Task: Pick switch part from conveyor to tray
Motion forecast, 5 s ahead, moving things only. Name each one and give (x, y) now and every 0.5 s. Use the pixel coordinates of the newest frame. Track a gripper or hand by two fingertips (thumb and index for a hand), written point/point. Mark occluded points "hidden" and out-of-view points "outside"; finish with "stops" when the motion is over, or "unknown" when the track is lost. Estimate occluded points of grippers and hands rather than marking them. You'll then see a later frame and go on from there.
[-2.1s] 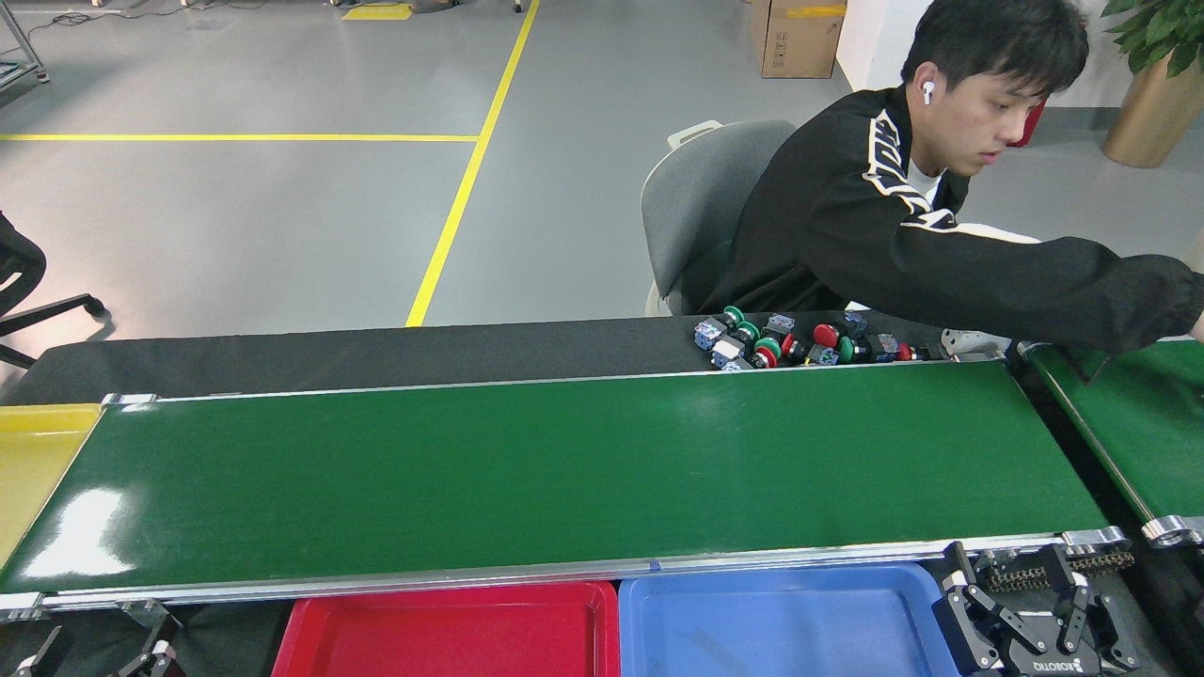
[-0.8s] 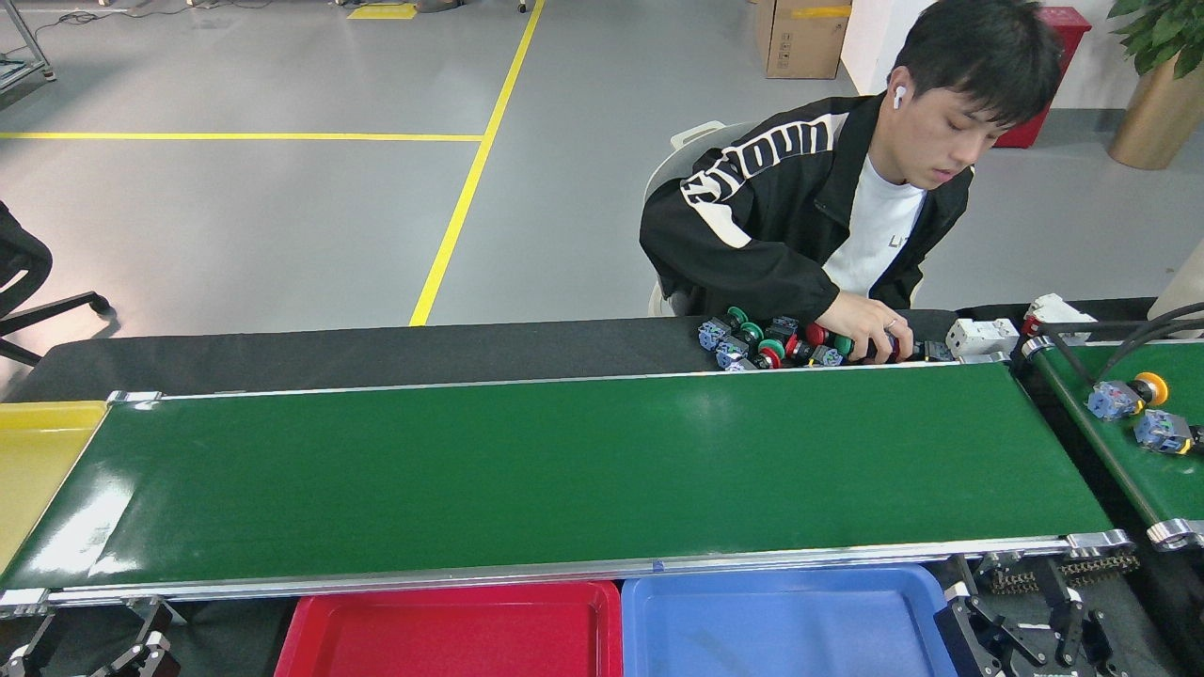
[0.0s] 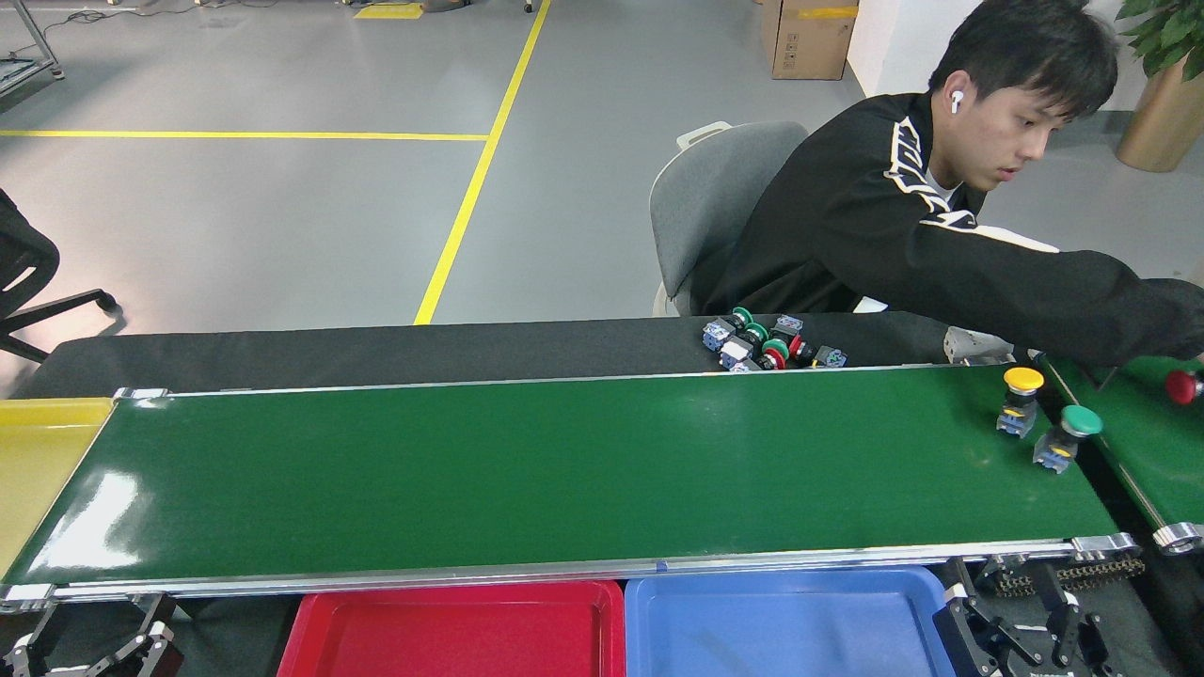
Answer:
yellow push-button switch: (1020, 402) (989, 410) (953, 410) (924, 412) (900, 403) (826, 404) (546, 581) (394, 672) stops
green push-button switch: (1067, 438) (1015, 435) (977, 436) (945, 435) (910, 425) (843, 431) (598, 598) (564, 668) stops
green push-button switch: hidden (1193, 397) (1156, 400) (1114, 416) (1056, 435) (1019, 439) (983, 442) (945, 442) (896, 440) (860, 442) (826, 445)
red push-button switch: (1195, 387) (1178, 362) (1159, 367) (1146, 383) (1142, 407) (1100, 415) (984, 402) (948, 402) (898, 402) (867, 402) (838, 405)
red push-button switch: hidden hidden (1200, 436) (1177, 445) (1137, 468) (1076, 539) (1054, 634) (1045, 658) (1037, 653) hidden (1195, 427)
red push-button switch: (760, 361) (760, 361) (760, 361) (779, 357) (795, 359) (814, 358) (949, 360) (1194, 421) (1158, 477) (1061, 476) (996, 477)
red push-button switch: (816, 354) (816, 354) (818, 354) (823, 351) (830, 353) (851, 347) (914, 338) hidden (1174, 423) hidden (1078, 478)
green push-button switch: (781, 338) (781, 338) (781, 338) (793, 338) (816, 338) (847, 337) hidden hidden (1149, 389) hidden (1082, 414)
human hand: outside (886, 308)/(907, 329) (754, 350)/(775, 364) (773, 348)/(795, 364) (804, 351)/(822, 358) (806, 345)/(821, 359) (904, 348)/(912, 365) (1142, 400)/(1161, 413) (1027, 589)/(1029, 619) outside (1017, 338)/(1044, 350)
robot's left gripper: (69, 614)/(165, 605) (74, 615)/(170, 605) (81, 617)/(175, 608) (90, 604)/(183, 596) (100, 603)/(191, 596) (98, 603)/(190, 596) (98, 603)/(191, 596) (99, 606)/(191, 598) (112, 632)/(201, 630) (121, 632)/(208, 637) (111, 614)/(197, 628)
robot's right gripper: (1040, 569)/(958, 562) (1094, 522)/(1010, 502) (1008, 472)/(931, 461) (962, 423)/(903, 414) (896, 416)/(895, 416) (819, 410)/(817, 410) (593, 552)/(536, 615) (711, 463)/(642, 495) (955, 553)/(863, 551) (962, 550)/(869, 547) (928, 468)/(846, 460)

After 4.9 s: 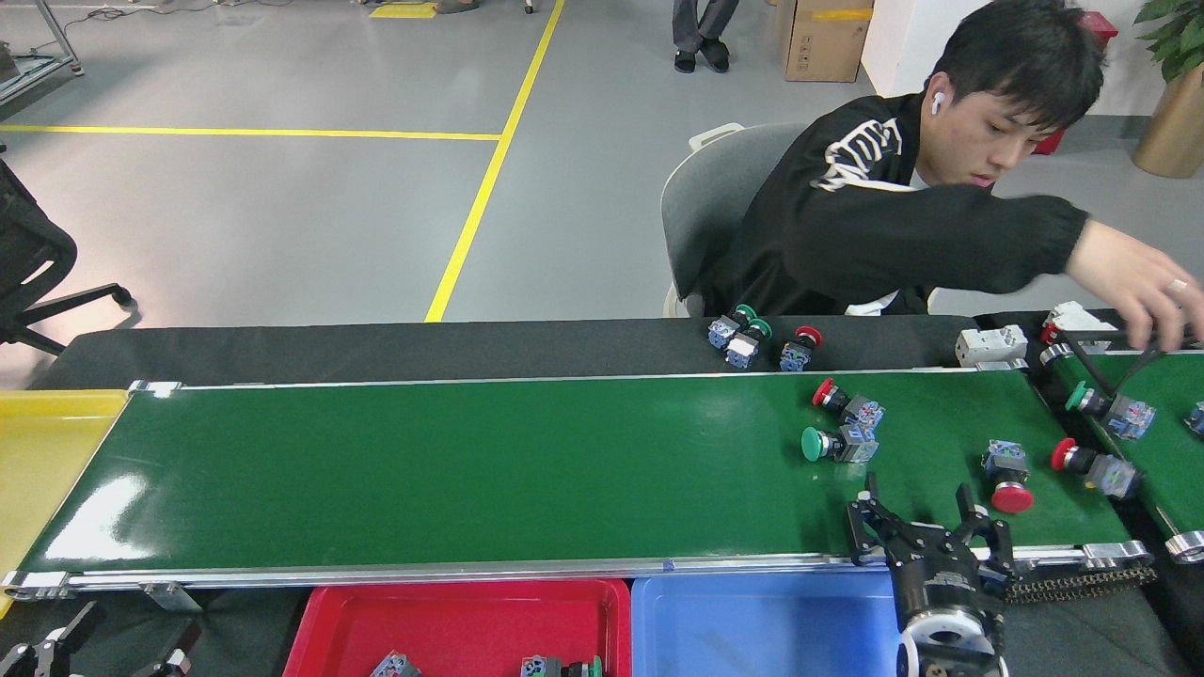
green push-button switch: (839, 444) (791, 449) (756, 441) (719, 422) (597, 519) (472, 640) (449, 659) (445, 662) (433, 663) (425, 667) (416, 669)
red push-button switch: (848, 404) (812, 406) (777, 406) (741, 409) (700, 409) (661, 410) (614, 412) (573, 412) (518, 416) (476, 416) (437, 414)
red push-button switch: (1202, 423) (1174, 437) (1088, 461) (1026, 462) (978, 464) (940, 464) (891, 461) (846, 461) (788, 457) (739, 457) (693, 458)
red push-button switch: (1006, 476) (968, 480) (929, 479) (885, 478) (844, 479) (805, 480) (755, 478) (711, 479) (650, 477) (601, 480) (556, 483)
red push-button switch: (1095, 468) (1032, 502) (989, 504) (944, 501) (901, 501) (862, 504) (810, 501) (766, 500) (703, 495) (664, 498) (603, 541)
green push-button switch: (1110, 408) (1009, 431) (972, 434) (930, 432) (891, 431) (854, 432) (806, 431) (763, 431) (708, 429) (658, 430) (614, 432)
green push-button switch: (732, 327) (736, 330) (821, 349) (1045, 328) (1134, 366) (1121, 408) (1055, 431) (1006, 434) (940, 427) (888, 425) (842, 424)
green push-button switch: (749, 344) (751, 346) (843, 354) (1081, 328) (1173, 399) (1104, 456) (1001, 452) (948, 451) (887, 444) (837, 442) (791, 440)
red push-button switch: (800, 350) (805, 350) (869, 350) (1102, 326) (1199, 423) (1092, 510) (998, 593) (1062, 647) (1055, 644) (1039, 635) (1026, 624)
white circuit breaker: (991, 346) (995, 348) (995, 348) (988, 345) (986, 344) (983, 340) (1162, 331) (1145, 408) (1018, 439) (943, 443) (896, 441)
white circuit breaker: (1078, 327) (1086, 331) (1085, 331) (1076, 328) (1072, 327) (1072, 327) hidden (1046, 312) (1135, 326) (1116, 359) (1059, 366)
human hand: (1136, 346)/(1170, 348) (713, 319)/(721, 356) (798, 347)/(822, 362) (1014, 334)/(1055, 343) (1079, 306)/(1114, 320) (980, 323)/(995, 338) (1134, 350)/(1161, 355) (1067, 316)/(1088, 325) (1109, 330)/(1144, 342) (947, 244)/(987, 242) outside
robot's left gripper: (105, 614)/(192, 629) (113, 621)/(200, 626) (97, 630)/(190, 633) (87, 624)/(183, 625) (79, 628)/(173, 624) (95, 647)/(186, 644) (103, 628)/(193, 628) (330, 470)/(396, 498) (460, 435)/(522, 463) (459, 418)/(522, 436) (438, 413)/(463, 418)
robot's right gripper: (957, 487)/(872, 477) (849, 449)/(771, 448) (778, 429)/(746, 430) (718, 420)/(716, 420) (592, 462)/(571, 475) (562, 541)/(497, 600) (836, 490)/(755, 492) (839, 531)/(755, 534) (718, 467)/(673, 476) (662, 478)/(651, 481) (599, 496)/(588, 501)

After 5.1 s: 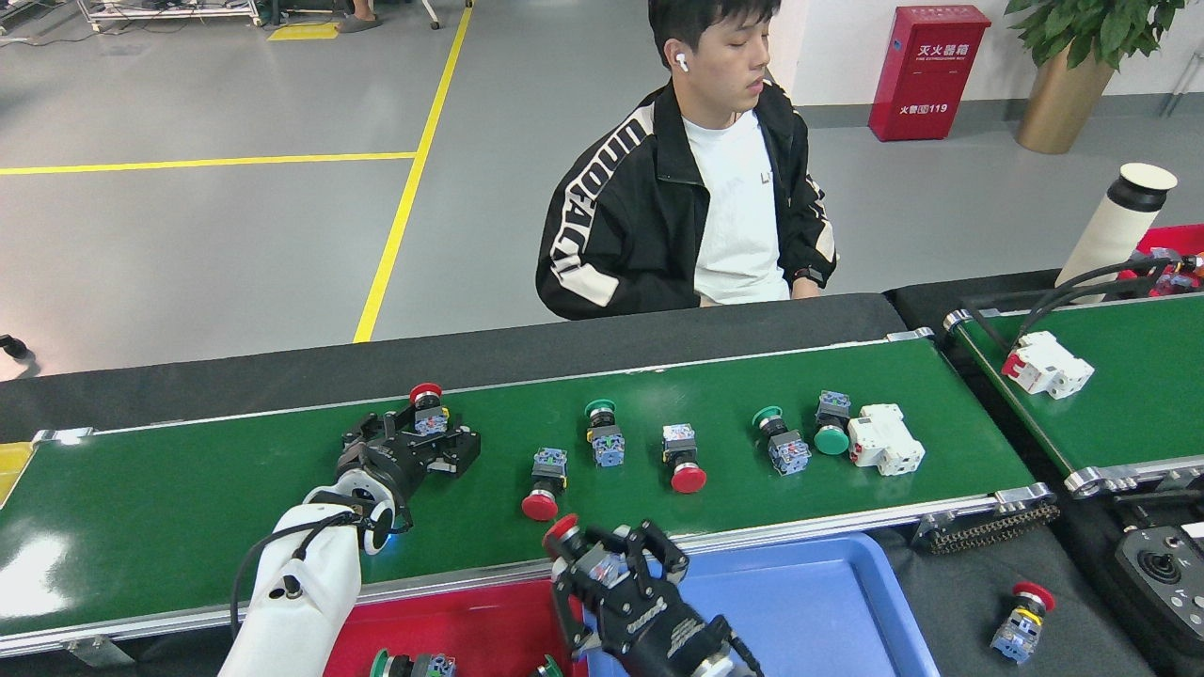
green push-button switch: (540, 673) (547, 673) (549, 673) (561, 673) stops
red push-button switch: (429, 414) (422, 433) (387, 614) (373, 626) (376, 622) (374, 622) (362, 629) stops
red push-button switch: (683, 459) (658, 464) (620, 472) (595, 475) (562, 477) (518, 480) (466, 487) (420, 492) (377, 498) (343, 500) (305, 500)
red push-button switch: (546, 483) (517, 487) (475, 494) (449, 495) (415, 495) (370, 499) (320, 505) (279, 509) (219, 627) (352, 669) (393, 662)
red push-button switch: (587, 553) (562, 614) (473, 642) (482, 640) (488, 638) (486, 638) stops
green push-button switch: (604, 433) (581, 436) (543, 442) (519, 445) (488, 446) (446, 449) (395, 457) (351, 461) (308, 468) (277, 468) (239, 470)
green push-button switch: (831, 423) (812, 430) (780, 438) (759, 442) (730, 434) (690, 426) (641, 428) (598, 431) (559, 436) (531, 438) (495, 440)
green push-button switch: (781, 440) (759, 449) (723, 455) (702, 461) (684, 462) (638, 501) (562, 596) (551, 662) hidden hidden hidden
red push-button switch: (1023, 621) (1041, 635) (1048, 641) (1062, 650) (1074, 654) (1071, 652) (1053, 644) (1048, 640) (1050, 641) (1057, 646) (1059, 649)
white circuit breaker: (886, 440) (866, 451) (832, 457) (810, 466) (777, 467) (733, 464) (683, 465) (637, 467) (597, 473) (565, 477) (527, 479)
white circuit breaker: (1048, 365) (1048, 383) (1013, 404) (1000, 419) (976, 430) (937, 432) (887, 429) (845, 431) (809, 434) (781, 440) (750, 440)
robot's left gripper: (434, 412)/(445, 415) (428, 438)/(438, 441) (401, 610)/(413, 622) (319, 593)/(381, 649) (119, 619)/(211, 623) (221, 572)/(302, 587) (287, 498)/(351, 506) (302, 486)/(309, 487) (224, 592)/(233, 596) (348, 654)/outside (245, 616)/(315, 667)
robot's right gripper: (581, 536)/(537, 566) (601, 536)/(529, 577) (844, 527)/(764, 527) (760, 485)/(679, 491) (700, 451)/(689, 452) (647, 437)/(646, 438) (566, 608)/(498, 674) (630, 511)/(557, 552) (833, 534)/(751, 536) (833, 489)/(753, 486) (797, 458)/(722, 455)

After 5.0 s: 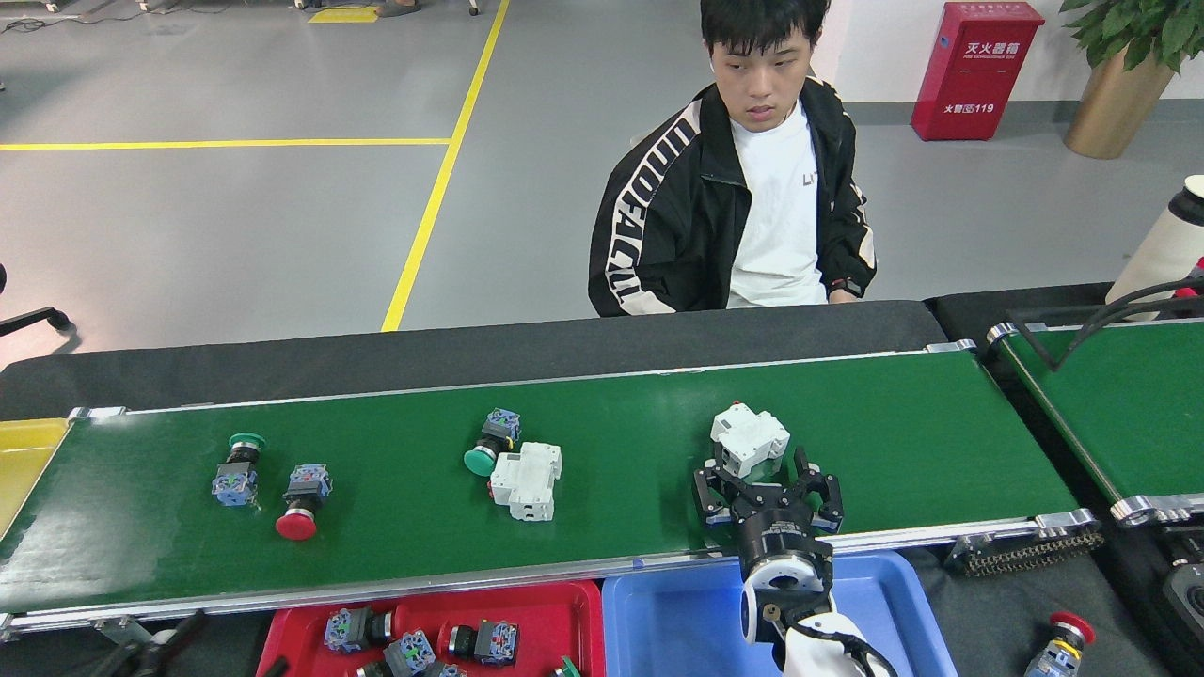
red push-button switch: (365, 628) (378, 619) (371, 622) (357, 631) (352, 635) (363, 629) (372, 625) (371, 627) (371, 628) (363, 633) (345, 643)
red push-button switch: (303, 500) (278, 495) (249, 475) (219, 449) (190, 443) (172, 438) (143, 434) (102, 437) (66, 443) (34, 453) hidden
green push-button switch: (237, 470) (216, 463) (172, 464) (142, 461) (128, 455) (177, 508) (365, 602) (522, 659) (527, 653) (521, 654) (507, 656)
green push-button switch: (493, 440) (470, 440) (424, 443) (369, 453) (322, 460) (299, 457) (268, 456) (227, 461) (192, 463) (140, 473) (71, 493)
red push-button switch: (1059, 649) (1077, 656) (1064, 648) (1045, 639) (1039, 635) (1056, 645) (1068, 653) (1067, 653) (1069, 653) (1059, 648) (1037, 636)
white circuit breaker: (525, 480) (498, 480) (452, 484) (397, 492) (350, 500) (323, 499) (290, 500) (247, 505) (210, 506) (156, 515) (98, 526)
white circuit breaker: (749, 440) (759, 428) (765, 421) (781, 482) (847, 621) (862, 648) (870, 652) (869, 651) (869, 651) (863, 649) (847, 645)
robot's left gripper: (224, 617)/(297, 663) (71, 614)/(161, 613) (155, 493)/(235, 489) (119, 474)/(171, 467) (143, 461)/(148, 460) (121, 547)/(127, 548) (420, 617)/(427, 627) (417, 604)/outside (85, 647)/(174, 657) (76, 572)/(169, 563) (68, 541)/(119, 531)
robot's right gripper: (797, 455)/(722, 452) (804, 434)/(730, 432) (776, 411)/(759, 411) (785, 478)/(767, 486) (877, 601)/(824, 654) (943, 541)/(878, 574) (975, 504)/(888, 498) (978, 561)/(889, 558) (978, 560)/(889, 558) (979, 560)/(889, 557) (972, 536)/(883, 534)

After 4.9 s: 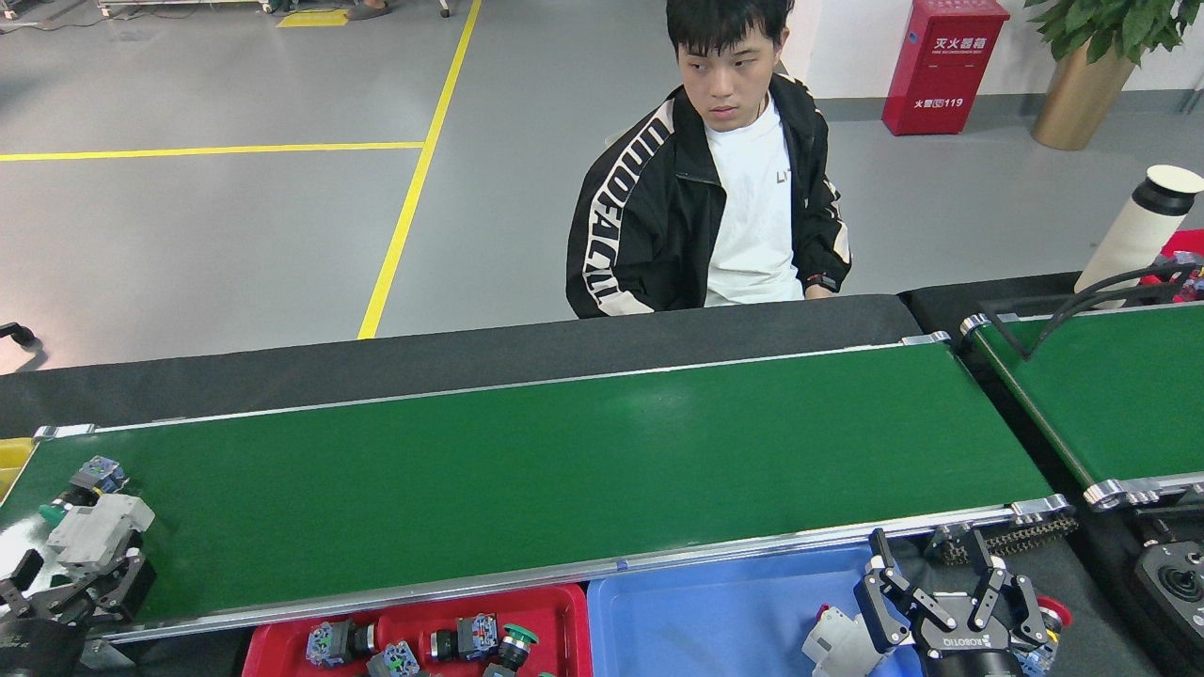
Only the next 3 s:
green push-button switch: (83, 491) (39, 498) hidden hidden hidden hidden (451, 288)
white circuit breaker: (98, 530) (107, 515) (400, 584) (627, 641) (703, 669) (708, 674) (713, 675)
human hand: outside outside outside outside (407, 287)/(370, 296) outside (451, 288)/(444, 308)
robot's left gripper: (46, 556)/(137, 540) (97, 538)/(104, 537) (286, 532)/(291, 536) (639, 671)/outside (648, 656)/outside (313, 539)/(385, 579) (52, 662)/(155, 657)
robot's right gripper: (972, 536)/(883, 535) (971, 536)/(883, 534) (971, 536)/(883, 535) (972, 537)/(883, 535) (971, 537)/(882, 535) (983, 535)/(893, 530) (988, 563)/(897, 559)

